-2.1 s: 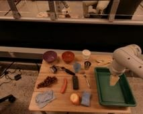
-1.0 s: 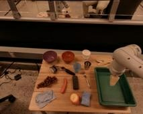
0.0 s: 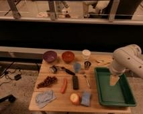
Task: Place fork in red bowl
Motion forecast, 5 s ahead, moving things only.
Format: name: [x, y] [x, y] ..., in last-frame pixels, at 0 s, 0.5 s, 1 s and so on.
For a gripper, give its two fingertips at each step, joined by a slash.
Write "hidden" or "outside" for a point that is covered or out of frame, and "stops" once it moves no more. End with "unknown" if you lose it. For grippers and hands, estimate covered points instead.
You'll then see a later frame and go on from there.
robot's right gripper: [111, 83]/[107, 67] [111, 83]/[107, 67] [111, 83]/[107, 67] [106, 82]/[105, 66] [96, 79]/[99, 65] [89, 79]/[93, 65] [84, 80]/[89, 67] [83, 82]/[88, 70] [82, 82]/[87, 70] [80, 83]/[86, 71] [80, 84]/[85, 73]

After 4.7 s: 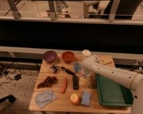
robot's right gripper: [80, 83]/[85, 72] [80, 84]/[86, 73] [81, 84]/[88, 74] [82, 84]/[88, 74] [82, 83]/[89, 74] [82, 83]/[89, 74] [82, 84]/[88, 74] [83, 82]/[87, 76] [83, 82]/[87, 76] [84, 81]/[86, 78] [84, 80]/[86, 77]

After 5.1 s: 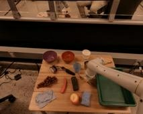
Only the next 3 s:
metal fork: [85, 80] [86, 77] [86, 74] [85, 70] [82, 65] [79, 58] [76, 55]
robot's right gripper: [84, 80]/[86, 77] [85, 77]/[87, 75] [85, 74]/[88, 71] [84, 71]/[86, 68] [82, 63]/[84, 60] [79, 58]/[81, 55] [75, 55]/[77, 52]

